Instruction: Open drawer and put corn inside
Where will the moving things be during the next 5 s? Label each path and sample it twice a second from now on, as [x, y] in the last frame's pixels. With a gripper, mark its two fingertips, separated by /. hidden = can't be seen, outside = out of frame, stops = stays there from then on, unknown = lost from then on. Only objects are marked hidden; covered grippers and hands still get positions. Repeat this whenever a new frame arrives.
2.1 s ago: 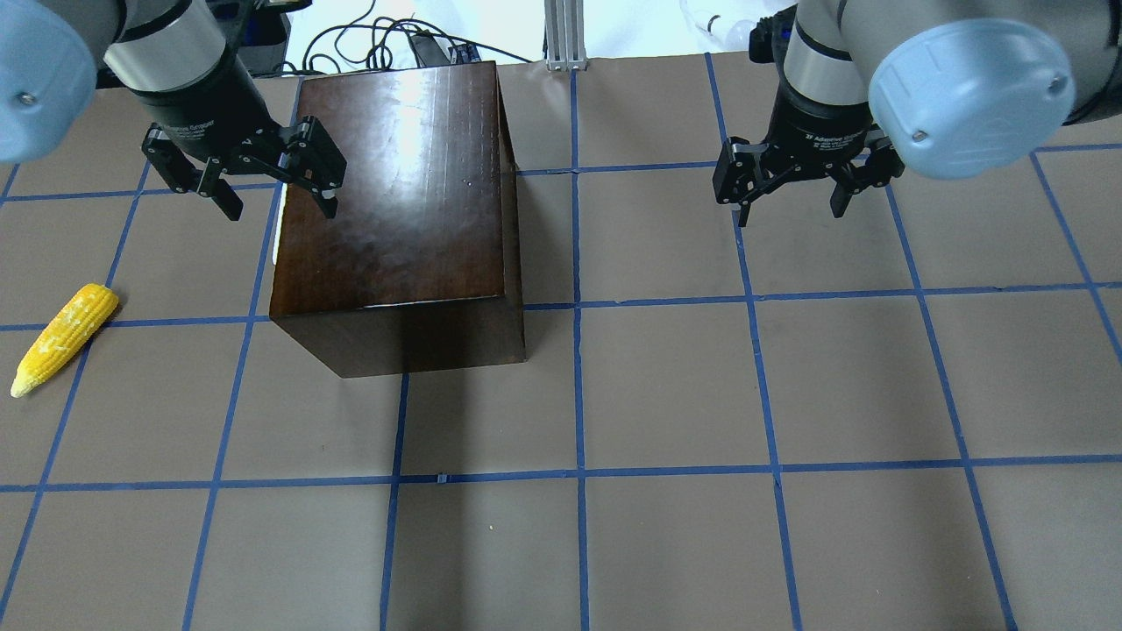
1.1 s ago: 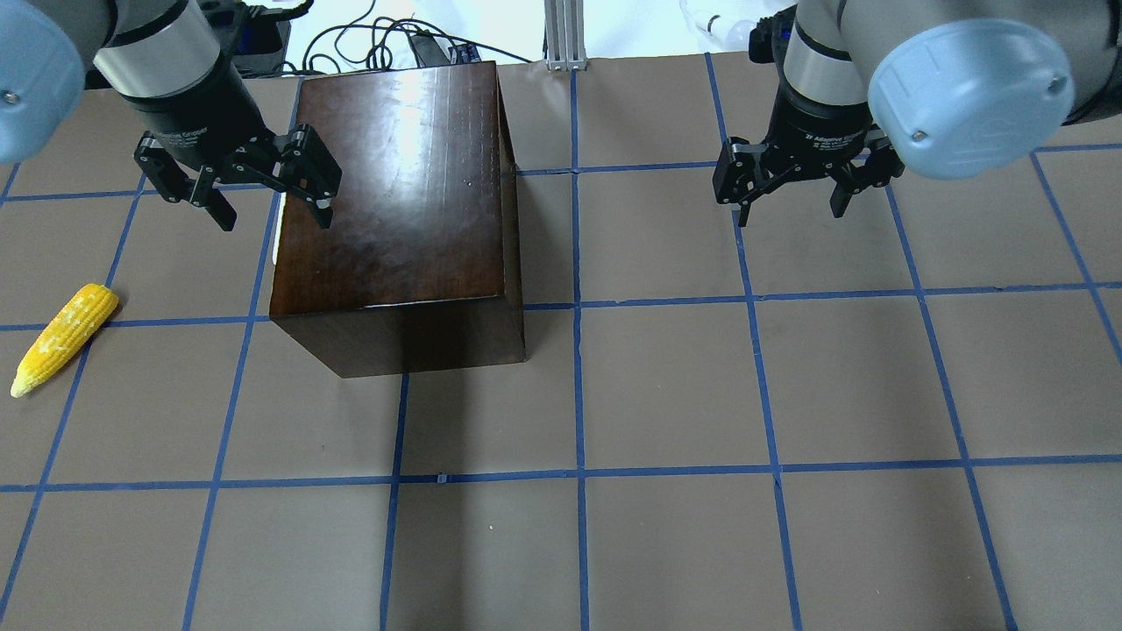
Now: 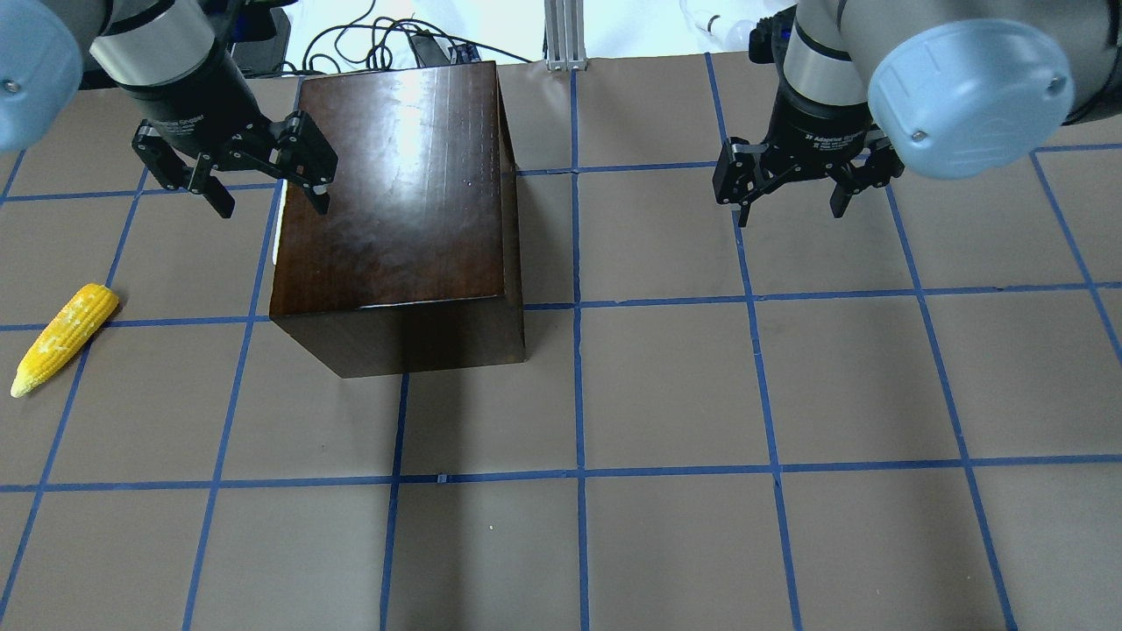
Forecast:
robot's left gripper: [219, 205]/[307, 200] [111, 171]/[197, 161] [83, 176]/[152, 170] [155, 191]/[210, 180] [210, 200]/[257, 187] [245, 208]/[290, 196] [257, 216]/[300, 206] [261, 222]/[303, 213] [255, 218]/[296, 212] [247, 213]/[287, 207] [236, 214]/[276, 209]

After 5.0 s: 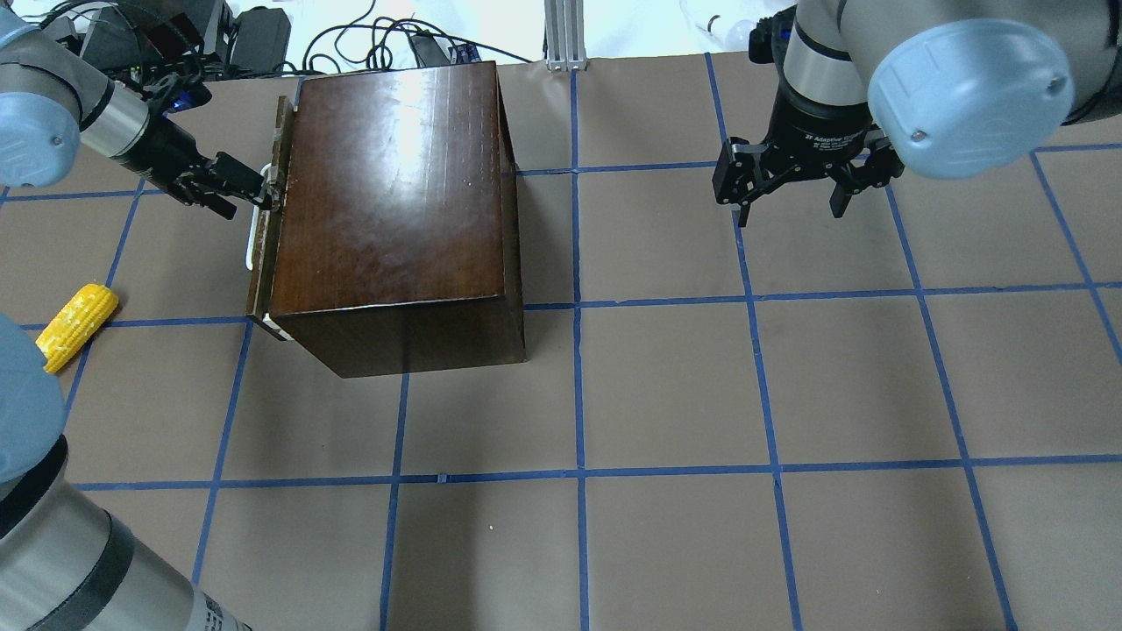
wooden drawer with white handle: [305, 221] [292, 222] [283, 223] [274, 224] [260, 226] [249, 228] [244, 229] stops
robot's left gripper: [237, 214]/[276, 209] [224, 215]/[263, 211] [213, 214]/[251, 210] [198, 215]/[236, 212] [186, 214]/[223, 213] [170, 222]/[206, 221] [160, 219]/[196, 219] [144, 215]/[182, 216] [82, 206]/[124, 207] [10, 237]/[57, 246] [31, 291]/[74, 304]

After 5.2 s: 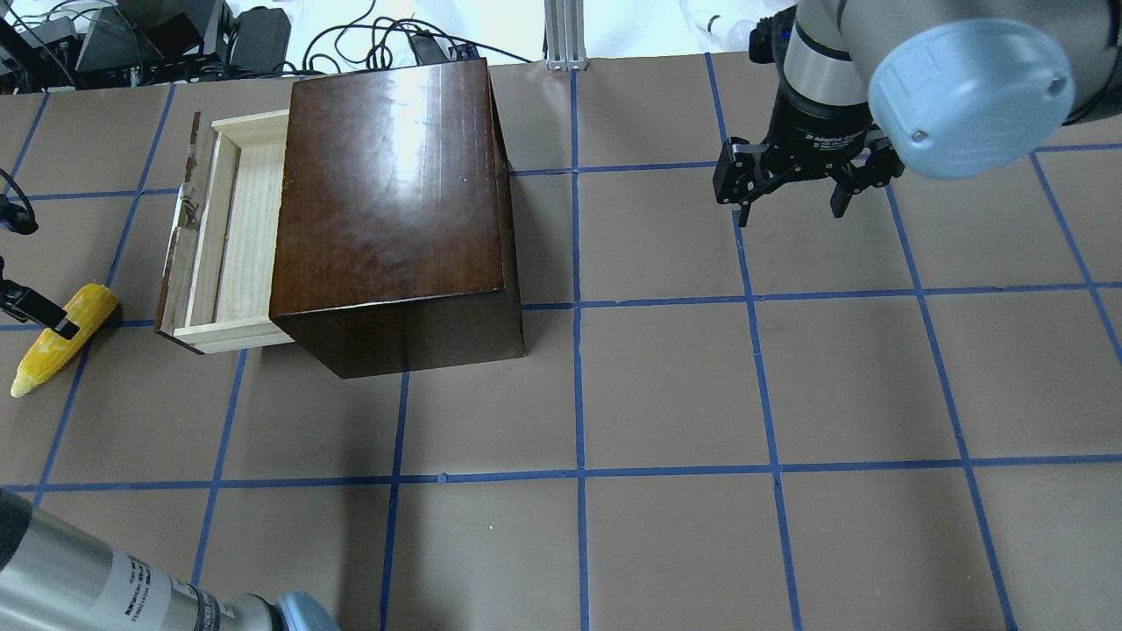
yellow corn cob: [67, 337] [64, 335] [61, 334] [46, 301] [37, 262] [28, 178] [110, 161] [189, 149] [232, 178] [242, 191] [250, 205]
robot's left gripper: [31, 316]/[73, 331] [38, 336]/[80, 353] [52, 346]/[78, 357] [35, 316]/[55, 325] [27, 256]/[46, 265] [18, 199]/[36, 203] [86, 155]/[107, 155] [188, 166]/[208, 161] [232, 196]/[250, 190] [239, 208]/[257, 203] [227, 211]/[266, 198]

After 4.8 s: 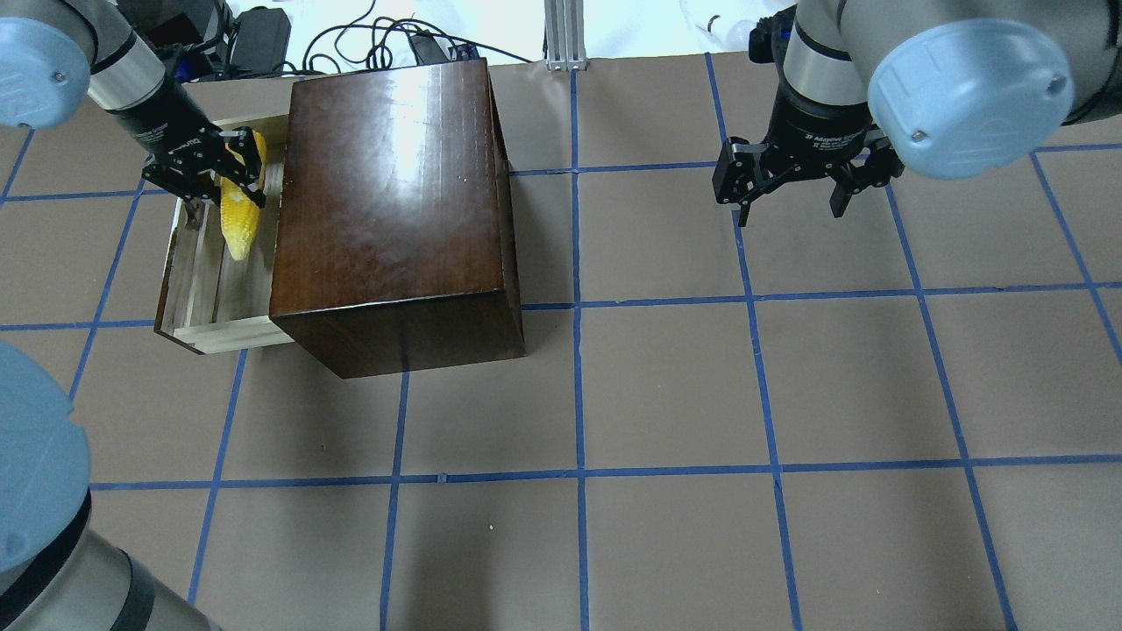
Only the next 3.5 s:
yellow corn cob: [244, 195] [257, 219] stops
robot's left gripper: [237, 211]/[262, 204] [203, 203]/[265, 183] [166, 148]/[236, 127] [211, 120]/[291, 106] [257, 180]/[339, 171] [278, 224]/[360, 218] stops

